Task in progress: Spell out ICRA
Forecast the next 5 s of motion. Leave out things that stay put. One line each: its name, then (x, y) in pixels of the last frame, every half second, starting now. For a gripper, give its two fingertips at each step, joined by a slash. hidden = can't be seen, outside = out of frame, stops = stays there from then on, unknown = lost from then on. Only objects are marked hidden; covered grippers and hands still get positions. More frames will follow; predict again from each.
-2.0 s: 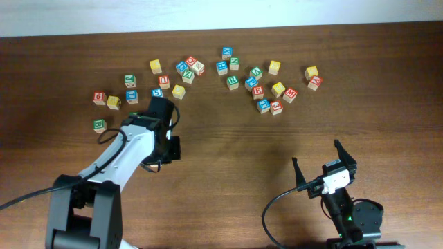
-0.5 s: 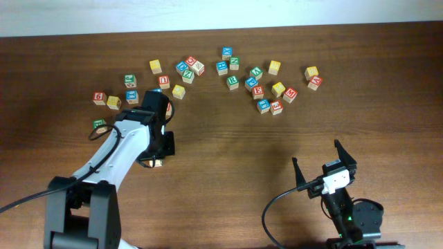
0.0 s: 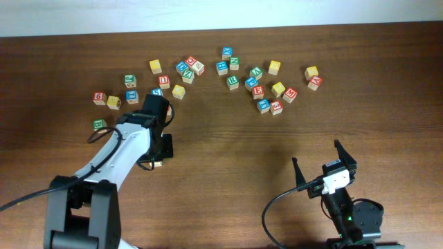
red letter I block: (156, 160) (157, 160) (158, 159) (159, 159) hidden hidden hidden (159, 159) (160, 162) (162, 176) (163, 177)
robot's left gripper: (156, 157)/(156, 157) (158, 156)/(158, 156) (159, 155)/(159, 155) (159, 154)/(159, 154) (160, 159)/(160, 159) (167, 163)/(167, 163) (173, 152)/(173, 152) (158, 144)/(158, 144) (152, 153)/(152, 153) (150, 170)/(152, 170) (147, 176)/(150, 176)

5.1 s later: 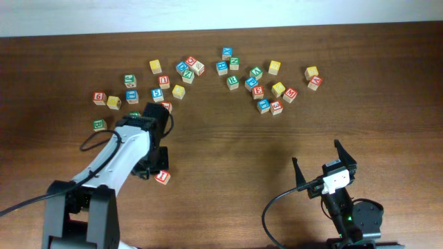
robot's left gripper: (146, 173)/(150, 172) (147, 167)/(162, 167) (159, 173)/(173, 174) (156, 181)/(174, 183) (158, 176)/(171, 178) (158, 175)/(170, 177) (156, 172)/(173, 175) (155, 180)/(173, 184) (154, 170)/(169, 173) (160, 170)/(167, 172) (159, 173)/(167, 175)

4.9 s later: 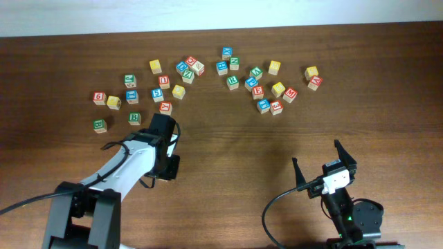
red letter I block: (163, 175) hidden (161, 173) (157, 160) (157, 160) (159, 160) stops
robot's left gripper: (158, 172)/(168, 174) (156, 175)/(168, 177) (156, 170)/(164, 170) (147, 159)/(161, 159) (151, 159)/(159, 159) (154, 158)/(160, 158) (155, 160)/(164, 159) (155, 160)/(166, 160) (151, 158)/(171, 157) (149, 114)/(160, 113) (152, 101)/(152, 101)

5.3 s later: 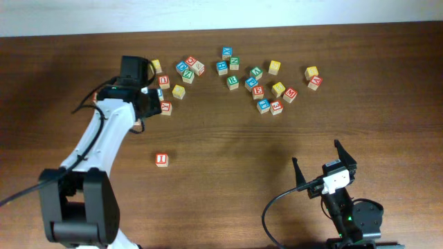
yellow letter C block: (179, 91) (179, 91) (179, 91) (179, 91) (179, 91) (179, 91) (179, 91) (179, 92) (178, 94) (176, 98) (174, 102)
robot's left gripper: (144, 107)/(144, 107) (145, 105)/(145, 105) (145, 98)/(145, 98) (146, 91)/(146, 91) (157, 89)/(157, 89) (171, 91)/(171, 91) (175, 92)/(175, 92) (173, 89)/(178, 89) (173, 93)/(181, 93) (173, 99)/(178, 99) (167, 93)/(173, 93)

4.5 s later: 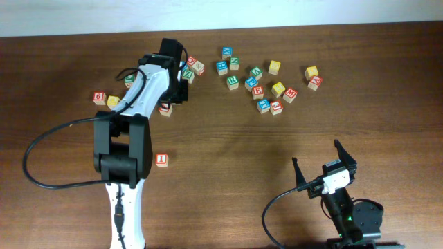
yellow letter C block: (176, 98) (174, 102) (182, 124) (190, 138) (190, 137) (190, 136) (191, 136) (188, 143) (187, 145) hidden hidden
robot's left gripper: (173, 99)/(178, 99) (167, 93)/(173, 93) (184, 137)/(189, 138) (187, 137)/(192, 138) (185, 136)/(195, 138) (183, 129)/(202, 131) (196, 123)/(201, 124) (194, 135)/(198, 135) (199, 134)/(199, 134) (195, 143)/(195, 143) (196, 154)/(196, 154)

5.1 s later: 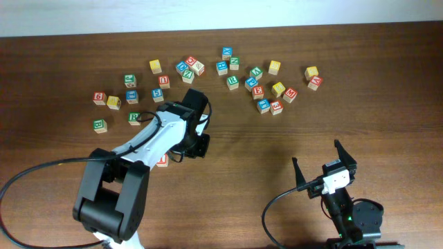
robot's left gripper: (195, 154)/(195, 154) (185, 152)/(185, 152) (178, 145)/(178, 146) (167, 140)/(167, 140) (184, 118)/(184, 118) (188, 117)/(188, 117) (187, 121)/(187, 121) (186, 125)/(186, 125) (186, 127)/(186, 127) (185, 136)/(185, 136) (185, 140)/(185, 140)

